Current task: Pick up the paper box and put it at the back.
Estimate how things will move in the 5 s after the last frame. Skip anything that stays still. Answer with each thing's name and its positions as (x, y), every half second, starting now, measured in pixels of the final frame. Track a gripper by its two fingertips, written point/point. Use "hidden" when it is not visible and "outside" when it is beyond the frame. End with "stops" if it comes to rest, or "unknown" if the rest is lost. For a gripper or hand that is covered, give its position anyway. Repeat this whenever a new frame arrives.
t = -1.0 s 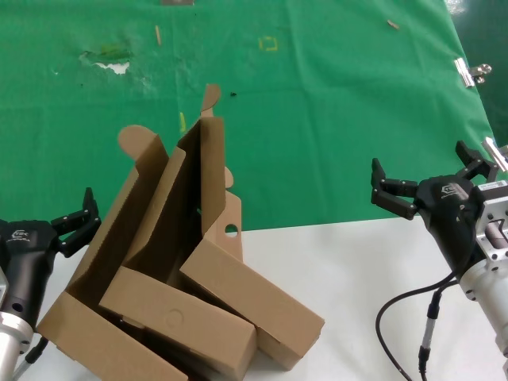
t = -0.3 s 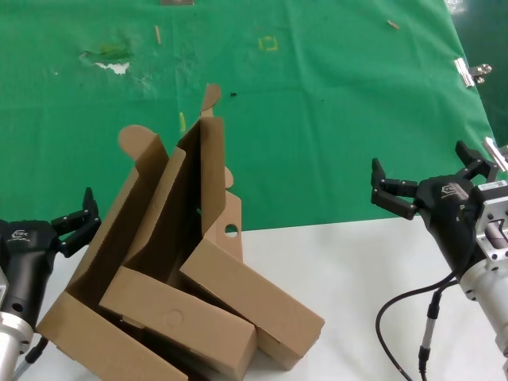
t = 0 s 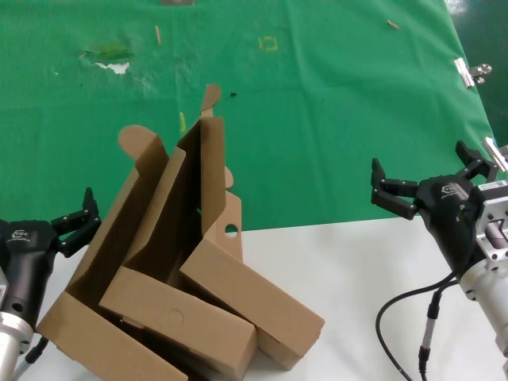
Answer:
brown cardboard box with open lid: (246, 258) (246, 258) (246, 258) (246, 258) (246, 258) (246, 258) (264, 223) (365, 154) (377, 117) (359, 120) (359, 124)
robot's left gripper: outside/(85, 193) outside/(85, 193) (0, 191)/(79, 189) (21, 185)/(64, 184) (33, 182)/(53, 182) (40, 181)/(46, 181) stops
robot's right gripper: (376, 162)/(459, 145) (373, 146)/(457, 115) (341, 274)/(378, 185) outside/(350, 307) outside/(317, 324) outside/(302, 324) (294, 346)/(295, 322) (317, 285)/(319, 277) (337, 226)/(337, 222) (350, 210)/(350, 206) (356, 217)/(356, 213)

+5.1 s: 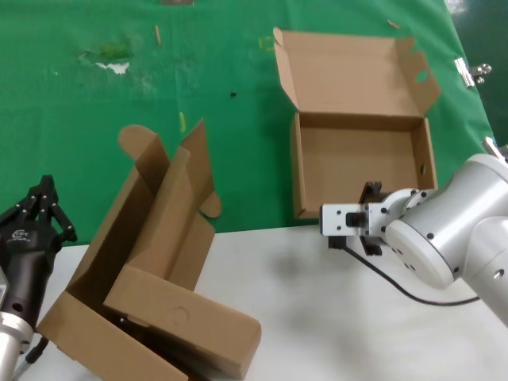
brown cardboard box with open lid: (360, 125) (345, 128) (337, 133) stops
robot's left gripper: (41, 181)/(46, 181) (41, 181)/(46, 181) (41, 181)/(46, 181) (41, 181)/(46, 181) (41, 181)/(46, 181) (40, 182)/(46, 181) (33, 182)/(53, 182) (14, 186)/(69, 185) (0, 191)/(79, 189) outside/(85, 193) outside/(85, 193)
robot's right gripper: (355, 221)/(355, 217) (350, 225)/(350, 220) (347, 214)/(346, 202) (318, 217)/(317, 177) (352, 147)/(378, 65) (368, 118)/(426, 20) (344, 120)/(413, 30) (339, 119)/(419, 45) (351, 124)/(437, 72) (372, 144)/(459, 116) (384, 162)/(469, 146)

